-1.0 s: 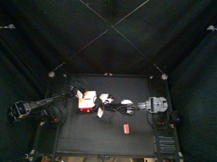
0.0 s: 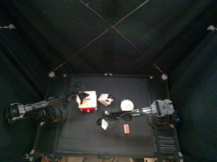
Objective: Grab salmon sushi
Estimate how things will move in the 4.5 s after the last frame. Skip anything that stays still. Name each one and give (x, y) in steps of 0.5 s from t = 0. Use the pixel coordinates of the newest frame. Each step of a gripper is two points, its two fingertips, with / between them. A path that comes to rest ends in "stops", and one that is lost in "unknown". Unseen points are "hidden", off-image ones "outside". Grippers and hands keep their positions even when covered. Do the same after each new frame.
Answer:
robot's left gripper: (89, 94)/(89, 94) (91, 100)/(91, 100) (92, 102)/(92, 102) stops
robot's right gripper: (95, 123)/(95, 123) (104, 128)/(104, 128) (111, 129)/(111, 129) (120, 129)/(120, 129) (127, 129)/(127, 129) (126, 130)/(129, 128) (125, 130)/(130, 127) (123, 130)/(128, 128) stops

